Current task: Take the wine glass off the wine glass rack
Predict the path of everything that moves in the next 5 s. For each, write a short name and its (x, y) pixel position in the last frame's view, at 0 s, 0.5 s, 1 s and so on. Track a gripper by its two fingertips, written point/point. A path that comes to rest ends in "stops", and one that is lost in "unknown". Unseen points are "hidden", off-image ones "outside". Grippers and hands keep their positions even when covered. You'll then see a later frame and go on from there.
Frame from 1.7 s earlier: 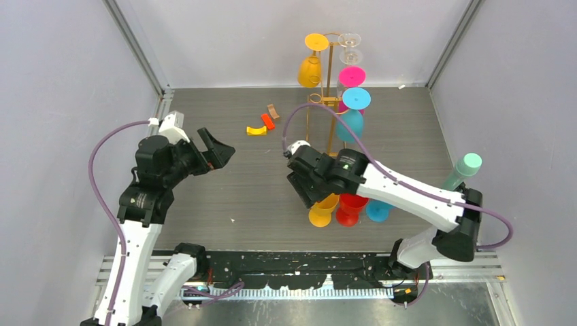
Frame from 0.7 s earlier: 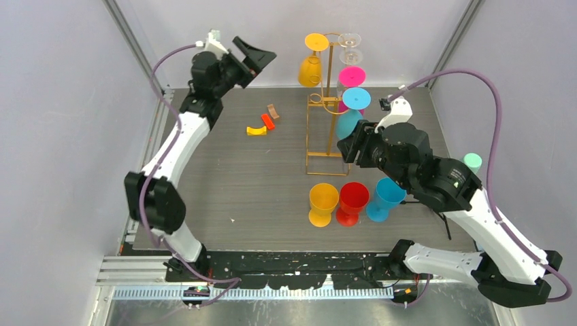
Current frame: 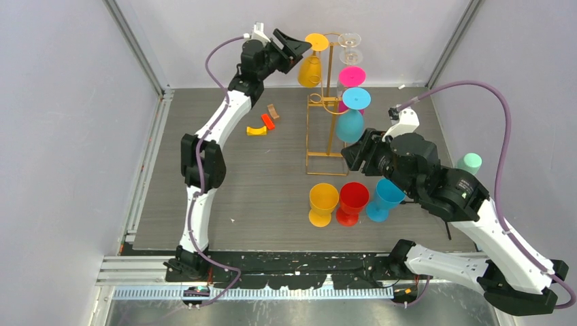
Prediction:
yellow wine glass: (312, 64) (311, 65) (310, 61) (313, 59) (307, 56) (299, 54) (288, 54) (265, 78) (245, 105) (254, 124) (258, 129)
robot's left gripper: (303, 55)/(310, 43) (304, 42)/(307, 35) (304, 46)/(306, 41) (306, 41)/(306, 40) (304, 39)/(304, 39) (300, 39)/(300, 38) (280, 35)/(280, 35) (246, 63)/(246, 63) (210, 104)/(210, 104) (216, 114)/(216, 114) (216, 117)/(216, 117)
robot's right gripper: (343, 150)/(360, 151) (344, 153)/(360, 153) (346, 154)/(362, 155) (346, 155)/(362, 156) (346, 156)/(361, 157) (345, 156)/(362, 157) (342, 155)/(362, 156) (325, 158)/(344, 159) (296, 157)/(306, 158) (294, 139)/(298, 138) (282, 136)/(283, 134)

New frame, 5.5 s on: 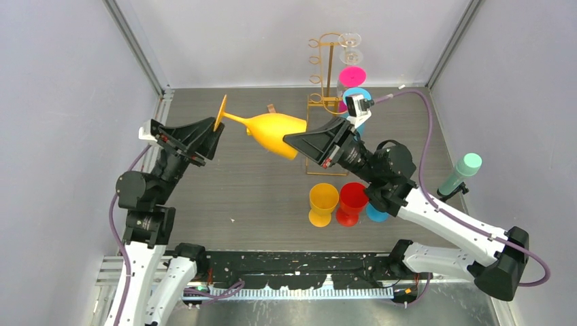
yellow wine glass: (268, 131) (282, 124) (281, 179) (284, 190) (288, 200) (289, 205) stops
robot's left gripper: (221, 122)/(213, 116) (195, 145)/(199, 137) (175, 157)/(202, 147) (172, 160)/(201, 150) (171, 160)/(200, 151) (170, 161)/(199, 151) (173, 159)/(201, 149) (180, 154)/(208, 145) stops
robot's right gripper: (285, 135)/(285, 135) (284, 130)/(284, 130) (275, 185)/(276, 185) (280, 206)/(280, 206) (281, 215)/(283, 213) (266, 211)/(278, 198) (297, 141)/(317, 133) (367, 93)/(401, 96) (361, 85)/(389, 91) (360, 88)/(375, 92) (357, 92)/(366, 96)

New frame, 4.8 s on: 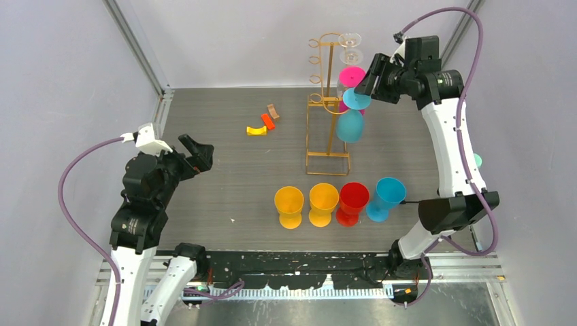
light blue wine glass: (352, 117) (361, 119) (374, 113) (381, 111) (386, 107) (394, 104) (383, 99) (351, 98) (315, 109) (291, 116) (283, 117)
robot's left gripper: (184, 154)/(211, 145) (184, 154)/(211, 145) (184, 155)/(211, 146) (184, 155)/(211, 146) (183, 155)/(210, 146) (184, 155)/(211, 146) (209, 150)/(232, 145) (246, 141)/(252, 133) (267, 134)/(264, 125) (266, 127)/(252, 119) (262, 124)/(255, 121)
robot's right gripper: (357, 91)/(372, 96) (357, 91)/(361, 93) (364, 87)/(364, 88) (373, 85)/(374, 86) (379, 80)/(379, 80) (388, 78)/(389, 78) (402, 74)/(402, 74) (377, 69)/(377, 70) (330, 86)/(330, 86) (320, 87)/(320, 87) (316, 84)/(316, 85)

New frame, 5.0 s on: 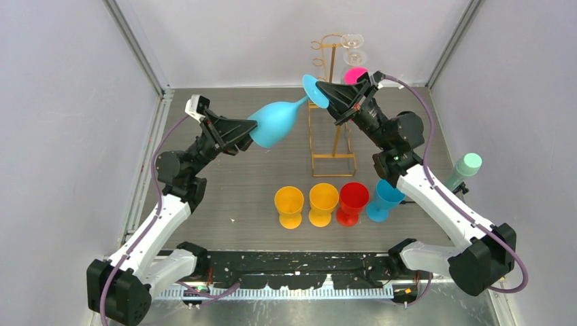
light blue wine glass: (282, 117) (277, 118) (259, 114) (237, 144) (233, 184) (240, 200) (244, 204) stops
robot's left gripper: (262, 124)/(256, 121) (256, 121)/(256, 121) (254, 123)/(254, 122) (233, 141)/(233, 141) (242, 187)/(242, 187) (251, 203)/(252, 203) (254, 206)/(256, 207) (247, 198)/(259, 203) (225, 171)/(254, 181) (215, 165)/(245, 174) (216, 163)/(247, 173)
robot's right gripper: (316, 85)/(316, 85) (314, 86)/(313, 87) (316, 91)/(305, 107) (322, 109)/(325, 120) (320, 119)/(327, 129) (321, 120)/(328, 130) (321, 122)/(328, 132) (323, 121)/(332, 132) (349, 88)/(370, 99) (375, 62)/(398, 75) (360, 78)/(373, 85)

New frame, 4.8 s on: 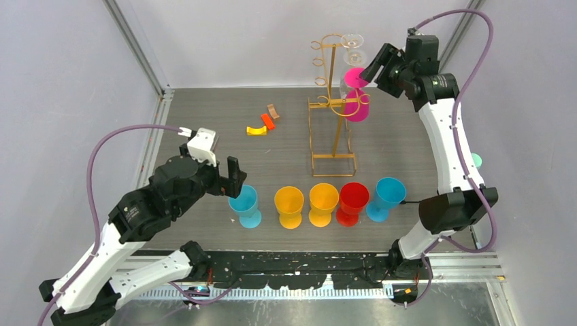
pink wine glass: (357, 97) (363, 97) (374, 93) (385, 86) (396, 81) (387, 92) (367, 103) (352, 111) (342, 109) (310, 115) (311, 116)
robot's left gripper: (216, 164)/(246, 173) (216, 163)/(247, 173) (217, 163)/(247, 172) (216, 163)/(246, 172) (215, 163)/(245, 172) (227, 157)/(256, 165) (266, 152)/(288, 157) (288, 130)/(300, 131) (301, 119)/(296, 114) (302, 118)/(290, 113) (297, 120)/(291, 118)
robot's right gripper: (362, 76)/(379, 85) (362, 78)/(371, 83) (368, 73)/(370, 74) (375, 66)/(376, 67) (385, 64)/(386, 64) (392, 83)/(393, 84) (389, 95)/(388, 95) (380, 99)/(379, 100) (379, 95)/(378, 95) (346, 97)/(345, 97) (350, 99)/(349, 99)

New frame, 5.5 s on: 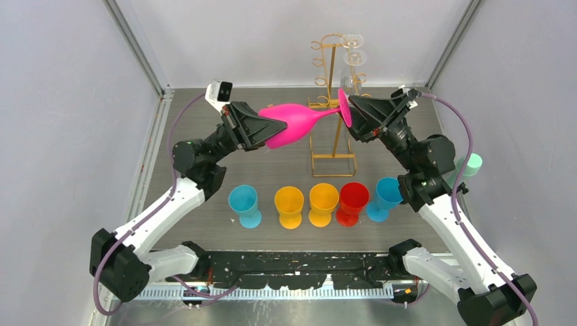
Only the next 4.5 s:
pink wine glass: (298, 121) (241, 117) (204, 165) (208, 185) (209, 197) stops
robot's left gripper: (285, 122)/(285, 122) (241, 114)/(241, 114) (219, 161)/(219, 161) (221, 188)/(222, 188) (221, 196)/(222, 196) (216, 202)/(223, 201) (206, 185)/(220, 184) (197, 166)/(227, 163) (205, 159)/(234, 157) (214, 160)/(242, 159)
robot's right gripper: (351, 96)/(339, 105) (353, 102)/(346, 115) (354, 106)/(351, 119) (352, 110)/(350, 122) (349, 110)/(348, 122) (349, 109)/(348, 122) (350, 108)/(351, 122) (362, 67)/(379, 82) (364, 53)/(383, 67) (355, 54)/(367, 65)

